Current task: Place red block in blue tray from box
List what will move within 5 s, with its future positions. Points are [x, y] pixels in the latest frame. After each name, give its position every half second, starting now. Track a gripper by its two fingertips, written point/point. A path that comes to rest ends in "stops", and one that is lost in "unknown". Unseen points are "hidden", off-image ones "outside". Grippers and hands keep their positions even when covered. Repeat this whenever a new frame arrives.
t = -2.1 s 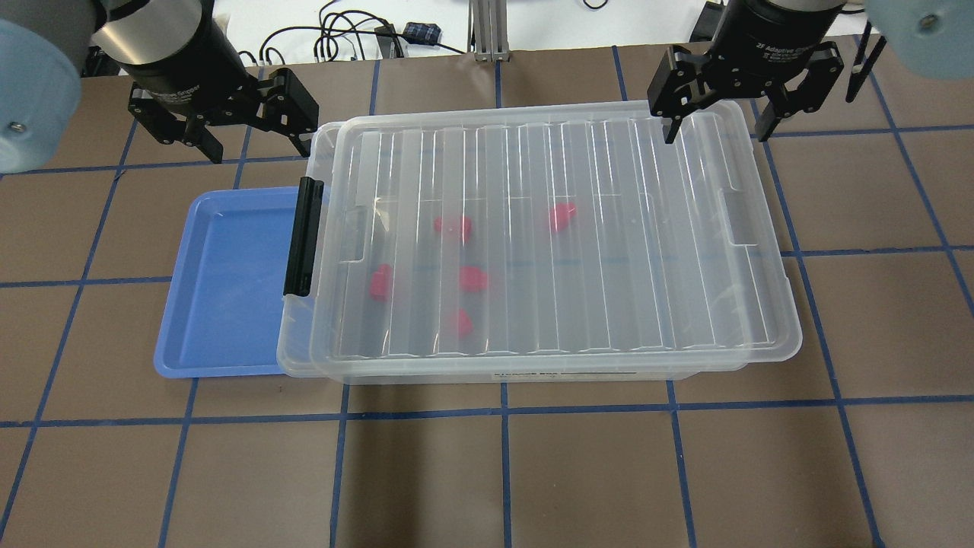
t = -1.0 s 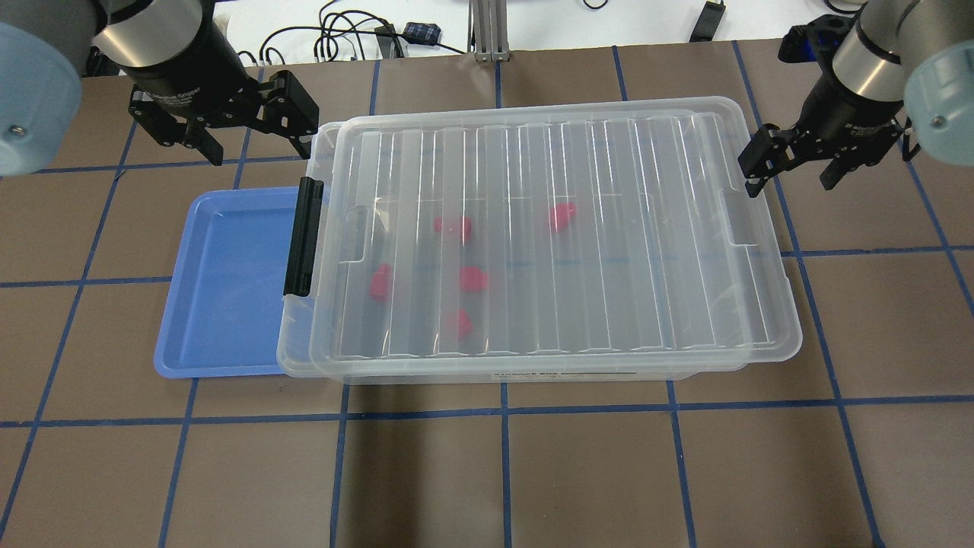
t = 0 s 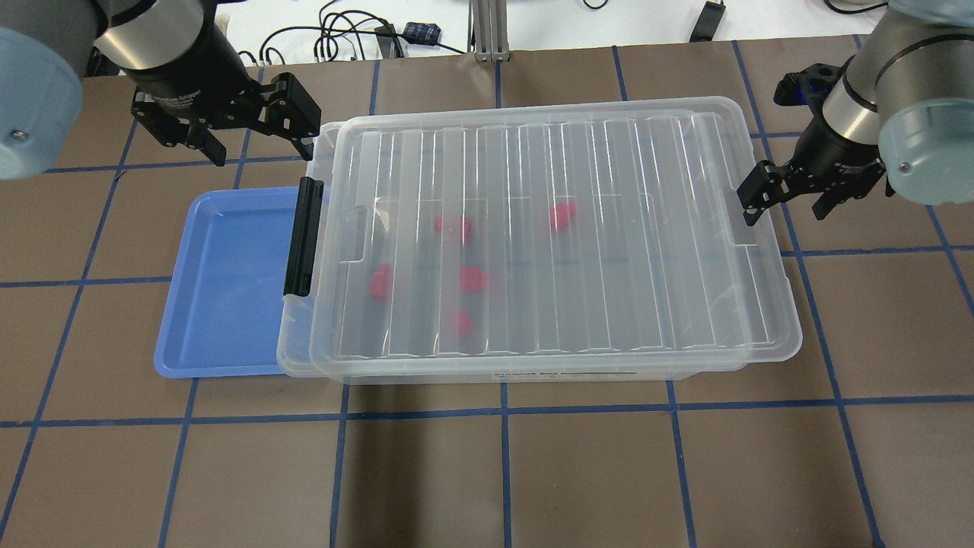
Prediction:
clear plastic lid: [551, 237] [561, 237] [571, 237] [594, 235] [612, 234] [626, 234] [636, 234] [649, 235] [664, 236] [671, 236] [673, 236]
robot's left gripper: [227, 159]/[307, 153] [228, 159]/[307, 153] [228, 159]/[307, 153] [228, 164]/[308, 159] [244, 170]/[322, 165] [250, 174]/[327, 171] [252, 182]/[328, 187] [243, 187]/[314, 209] [262, 184]/[324, 219] [278, 180]/[323, 229] [304, 189]/[318, 248]
robot's right gripper: [750, 219]/[814, 214] [756, 217]/[820, 213] [774, 217]/[839, 213] [790, 216]/[855, 213] [815, 217]/[880, 212] [827, 217]/[891, 213] [835, 214]/[901, 208] [853, 216]/[919, 211] [867, 218]/[933, 212] [879, 212]/[946, 204] [881, 211]/[948, 203]

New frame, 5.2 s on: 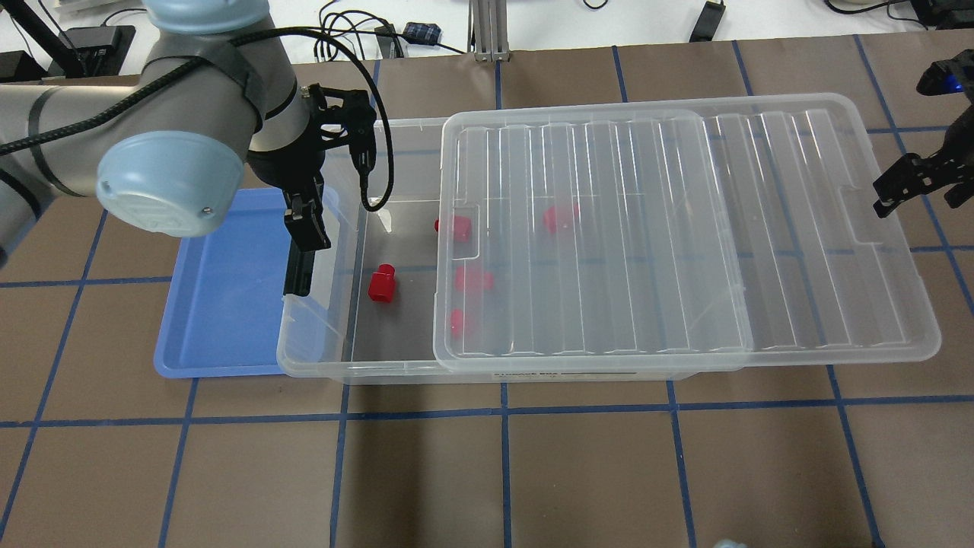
clear plastic lid: [674, 236] [680, 236] [692, 236] stops
red block: [382, 283] [382, 283] [382, 283] [382, 283] [382, 283] [382, 283] [382, 283] [382, 283] [383, 283] [384, 280] [382, 256]
robot's left gripper: [316, 186]/[322, 244] [345, 188]/[342, 241] [362, 198]/[360, 247] [376, 230]/[371, 276] [382, 246]/[377, 293] [384, 251]/[379, 298] [385, 258]/[380, 305] [386, 263]/[382, 310] [388, 263]/[384, 308] [389, 268]/[386, 299] [388, 246]/[386, 277]
robot's right gripper: [881, 211]/[948, 203] [887, 212]/[953, 204] [899, 211]/[967, 204] [905, 205]/[972, 198] [907, 205]/outside [914, 194]/outside stops

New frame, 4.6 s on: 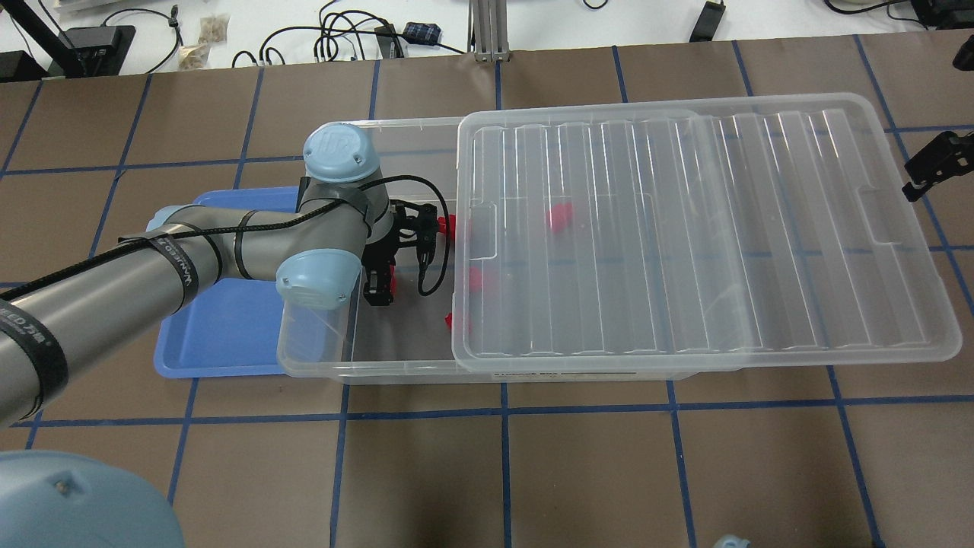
clear plastic lid: [694, 236] [694, 236] [694, 236] [694, 236] [694, 236] [694, 236] [694, 236] [694, 236] [686, 236] [662, 235] [632, 234]
red block: [383, 279] [382, 249] [361, 216] [295, 196] [207, 207] [239, 266] [250, 285] stops
robot's left gripper: [389, 267]/[386, 297] [388, 237]/[386, 268] [373, 203]/[371, 237] [303, 175]/[301, 211] [213, 194]/[205, 228] [232, 240]/[223, 276] [229, 219]/[220, 262] [223, 157]/[234, 205] [263, 131]/[318, 163] [234, 163]/[312, 162] [207, 195]/[292, 184]
robot's right gripper: [911, 195]/outside [911, 194]/outside [908, 196]/outside [891, 185]/[963, 176] [838, 184]/[914, 172] [861, 188]/[936, 168] [941, 216]/outside [938, 236]/outside [917, 236]/outside [892, 231]/[959, 226] [855, 222]/[921, 219]

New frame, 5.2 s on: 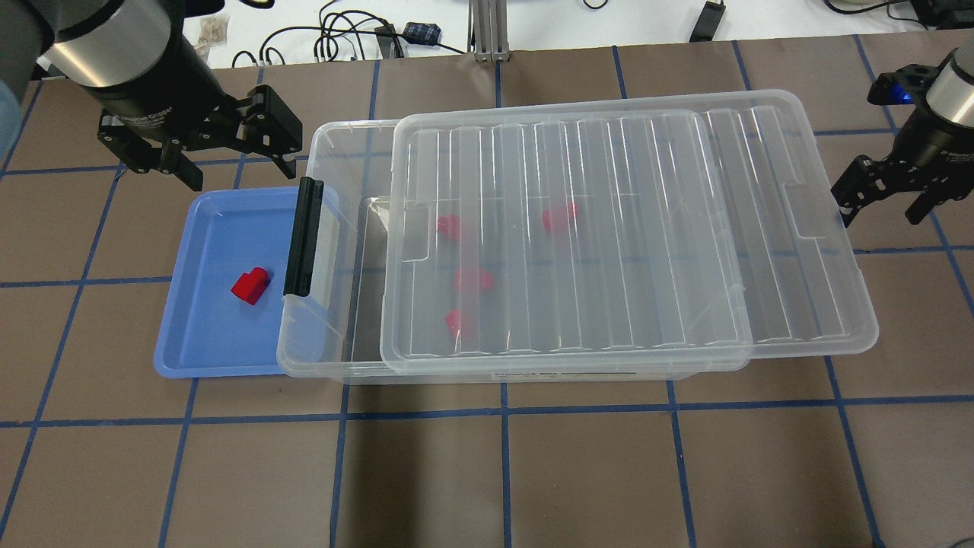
clear plastic lid: [619, 234] [602, 236] [580, 236] [550, 238] [540, 239] stops
robot's left gripper: [205, 185]/[290, 173] [214, 171]/[294, 158] stops
robot's right gripper: [843, 223]/[909, 220] [823, 223]/[888, 221] [801, 220]/[865, 218] [768, 214]/[830, 214] [767, 203]/[830, 200] [797, 146]/[869, 139] [706, 150]/[789, 141] [670, 193]/[750, 183] [694, 172]/[774, 165] [693, 173]/[773, 168] [702, 173]/[783, 167]

